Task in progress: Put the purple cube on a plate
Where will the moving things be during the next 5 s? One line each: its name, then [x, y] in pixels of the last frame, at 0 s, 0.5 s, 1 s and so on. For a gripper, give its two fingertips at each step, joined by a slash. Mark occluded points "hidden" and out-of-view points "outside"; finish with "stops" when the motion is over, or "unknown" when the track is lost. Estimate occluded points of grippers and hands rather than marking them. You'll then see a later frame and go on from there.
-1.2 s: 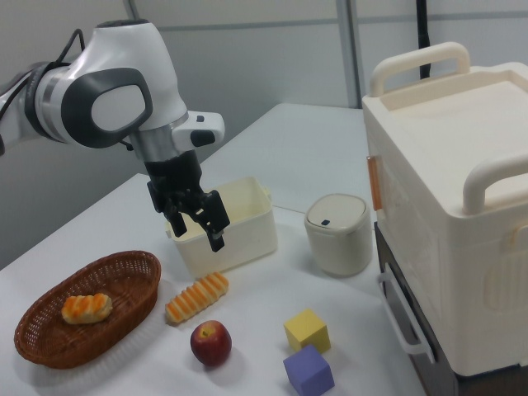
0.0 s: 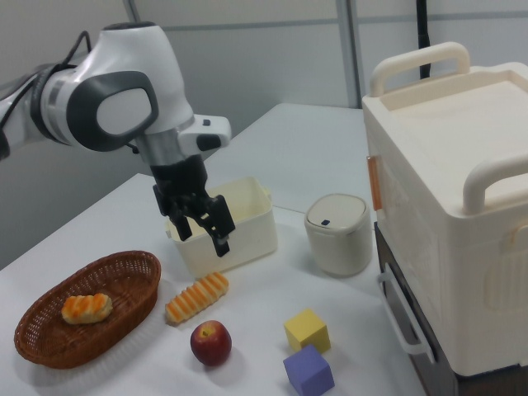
purple cube: [309, 372] [309, 372] [309, 372] [309, 372] [310, 373] [317, 379] [324, 385] hidden hidden hidden hidden
gripper: [223, 253]/[189, 239] [253, 277]/[220, 256] [283, 314]/[250, 287] [301, 358]/[270, 330] [314, 384]/[283, 355] [319, 392]/[288, 364] outside/[303, 380] outside outside outside [341, 380]/[297, 354]

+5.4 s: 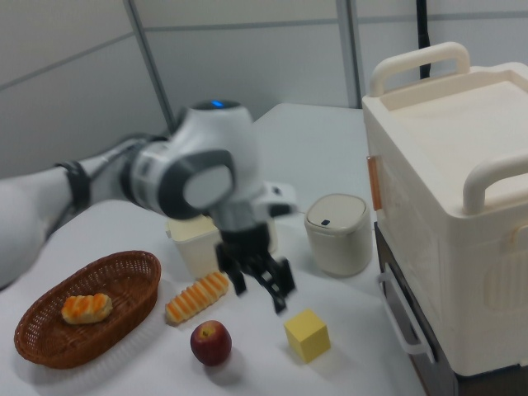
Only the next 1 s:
gripper: [280, 310]/[244, 294] [212, 253]/[179, 243] [197, 250]/[165, 237]

